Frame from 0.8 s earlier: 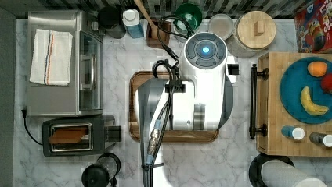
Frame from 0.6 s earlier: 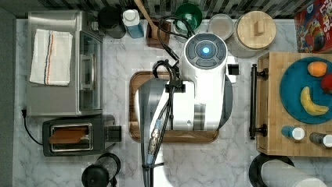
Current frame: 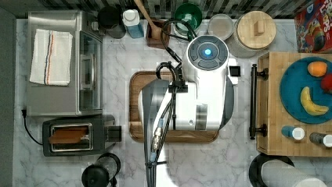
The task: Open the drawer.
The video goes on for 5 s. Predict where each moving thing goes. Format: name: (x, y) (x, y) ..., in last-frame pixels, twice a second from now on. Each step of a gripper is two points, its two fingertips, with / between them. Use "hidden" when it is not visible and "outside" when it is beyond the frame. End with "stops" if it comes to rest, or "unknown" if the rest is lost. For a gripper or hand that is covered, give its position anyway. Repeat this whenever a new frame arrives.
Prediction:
gripper: (207, 95)/(187, 78) (217, 94)/(193, 85) (230, 94)/(204, 94) (247, 98)/(222, 99) (256, 89)/(230, 91) (256, 91)/(232, 94) (263, 90)/(239, 92) (269, 91)/(245, 93) (269, 91)/(245, 94) (259, 97)/(237, 99) (257, 102)/(235, 102)

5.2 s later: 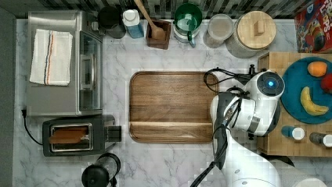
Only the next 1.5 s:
wooden drawer with black handle: (283, 102) (277, 102) (265, 102) (250, 102)
gripper: (257, 101)/(235, 100) (251, 95)/(230, 96) (239, 93)/(218, 94) (216, 92)/(195, 93)

